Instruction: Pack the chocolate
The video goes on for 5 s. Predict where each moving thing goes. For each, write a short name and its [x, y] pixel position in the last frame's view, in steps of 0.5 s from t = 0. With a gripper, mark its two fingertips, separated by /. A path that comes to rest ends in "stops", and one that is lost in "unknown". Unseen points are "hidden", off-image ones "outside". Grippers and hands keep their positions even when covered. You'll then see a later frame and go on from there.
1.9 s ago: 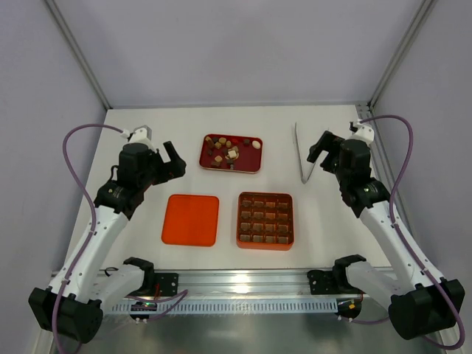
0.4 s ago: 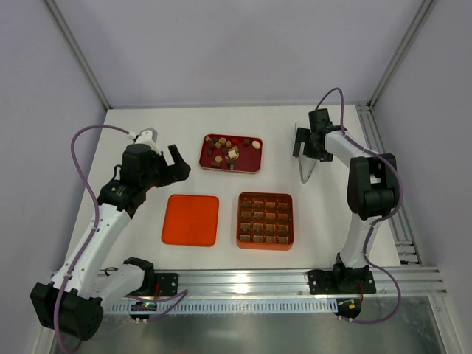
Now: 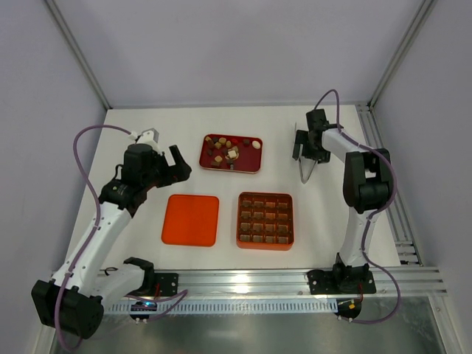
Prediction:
metal tongs: [308, 153] [306, 153] [308, 147] [306, 146] [287, 148] [257, 158] [243, 166] stops
robot's right gripper: [298, 160]/[318, 163] [300, 162]/[315, 164] [304, 156]/[315, 157] [302, 154]/[312, 155] [289, 151]/[298, 151] [253, 162]/[261, 161] [238, 173]/[247, 170] stops

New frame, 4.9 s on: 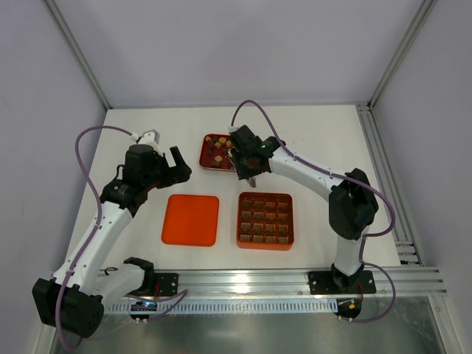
metal tongs: [241, 170] [244, 168] [246, 166] [255, 174] [265, 188] [272, 205] [271, 209] [267, 203] [257, 173] [248, 160] [245, 160]
dark chocolate piece: hidden hidden [236, 154] [240, 161] [245, 173] [251, 191] [249, 198] [247, 204] stops
robot's right gripper: [241, 176]/[248, 174] [242, 171]/[248, 169] [244, 171]/[250, 169] [253, 177]/[260, 175] [267, 193]/[273, 191] [273, 212]/[280, 210] [270, 217]/[278, 215] [271, 214]/[279, 211] [256, 180]/[265, 178] [245, 165]/[255, 162] [243, 167]/[253, 164]

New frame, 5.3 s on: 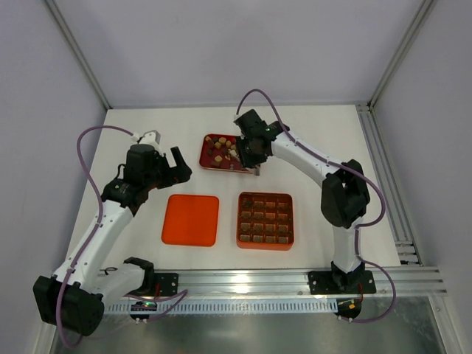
metal tongs: [244, 161] [245, 162] [248, 158] [259, 159] [272, 179] [278, 206] [279, 209] [275, 204] [249, 168] [234, 162] [230, 163]
white square chocolate: [232, 153] [233, 153] [237, 149] [246, 148] [255, 166] [259, 193] [260, 198] [259, 204] stops
robot's right gripper: [243, 167]/[251, 165] [244, 168]/[250, 166] [247, 164]/[253, 162] [254, 162]/[261, 160] [275, 186]/[282, 184] [279, 214]/[286, 212] [279, 216]/[288, 213] [278, 214]/[288, 211] [247, 171]/[256, 168] [232, 167]/[241, 163] [229, 171]/[237, 167]

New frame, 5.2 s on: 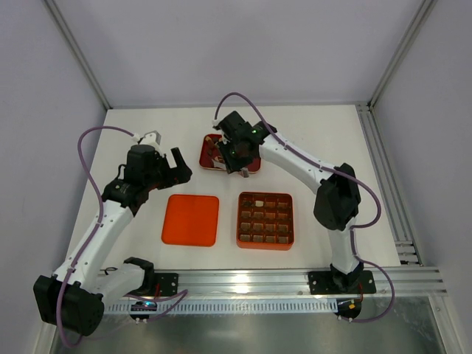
metal tongs: [230, 164] [231, 167] [232, 168] [234, 163] [245, 160] [268, 179] [290, 206] [291, 210] [284, 201] [263, 166] [257, 146]
brown chocolate piece: [215, 164] [217, 163] [219, 161] [220, 155] [230, 148] [250, 165] [270, 191] [272, 199] [272, 204] stops
robot's right gripper: [229, 172]/[237, 168] [230, 174]/[237, 171] [232, 176]/[237, 173] [233, 170]/[238, 168] [242, 164]/[248, 162] [274, 180]/[280, 178] [292, 213]/[298, 211] [291, 219]/[298, 217] [290, 217]/[300, 214] [261, 171]/[271, 168] [251, 152]/[260, 149]

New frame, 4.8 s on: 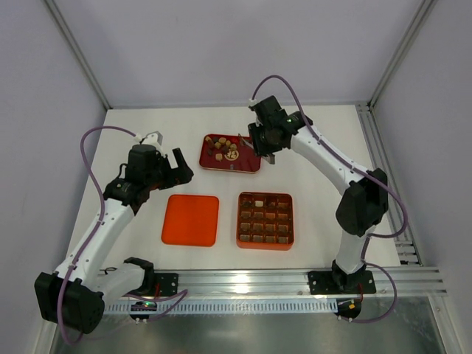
metal tongs: [257, 147] [256, 145] [256, 146] [256, 148] [256, 149] [259, 152] [262, 156] [261, 158] [261, 160] stops
dark chocolate piece: [246, 142] [246, 142] [246, 142] [246, 142] hidden [250, 151] stops
robot's right gripper: [256, 154]/[265, 152] [252, 152]/[261, 149] [254, 151]/[261, 149] [253, 155]/[261, 153] [254, 155]/[260, 153] [257, 159]/[263, 157] [261, 160]/[268, 158] [259, 166]/[265, 164] stops

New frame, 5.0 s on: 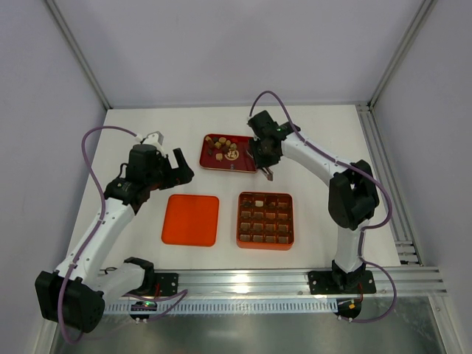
metal tongs: [260, 164] [261, 158] [270, 158] [294, 187] [303, 206] [305, 212] [305, 212] [302, 208] [273, 175] [257, 164] [241, 152]
dark chocolate piece: [249, 153] [251, 149] [256, 145] [276, 171] [285, 189] [285, 195] [283, 203] stops
robot's right gripper: [258, 168]/[264, 167] [259, 163]/[265, 162] [269, 160]/[275, 159] [295, 195]/[301, 193] [303, 212]/[310, 211] [305, 218]/[312, 217] [304, 219]/[312, 217] [303, 219]/[312, 217] [267, 177]/[276, 174] [237, 153]/[245, 150] [236, 156]/[244, 153]

